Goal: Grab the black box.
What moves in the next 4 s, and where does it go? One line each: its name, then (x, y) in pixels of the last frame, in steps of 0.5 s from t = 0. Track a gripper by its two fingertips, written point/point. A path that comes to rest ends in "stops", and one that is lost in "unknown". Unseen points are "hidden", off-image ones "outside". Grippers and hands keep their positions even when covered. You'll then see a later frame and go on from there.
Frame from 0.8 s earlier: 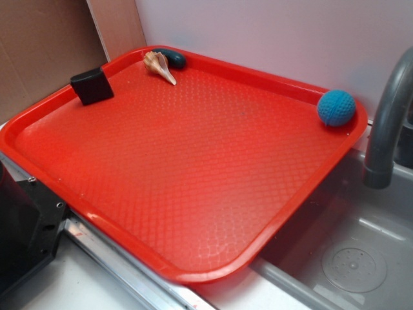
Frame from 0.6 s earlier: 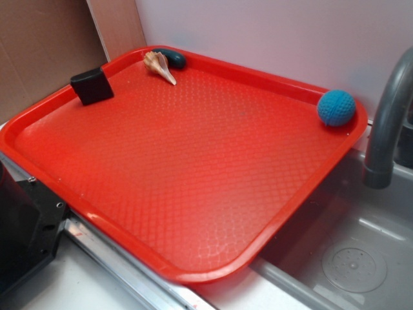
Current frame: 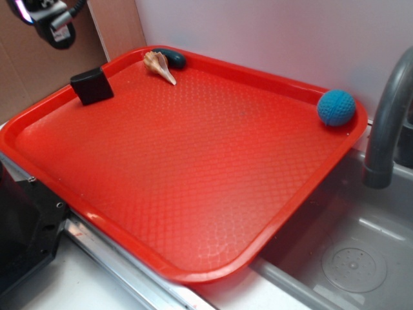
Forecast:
black box: (92, 87) (92, 87) (92, 87) (92, 86) (91, 88) (89, 90) (86, 84) (79, 68) (75, 58)
robot's right gripper: (39, 24)/(66, 41) (80, 48)/(89, 67) (92, 48)/(99, 64) (99, 64)/(106, 82) (105, 76)/(114, 95) (108, 91)/(114, 104) (106, 92)/(112, 104) (99, 93)/(105, 105) (112, 22)/(130, 31)

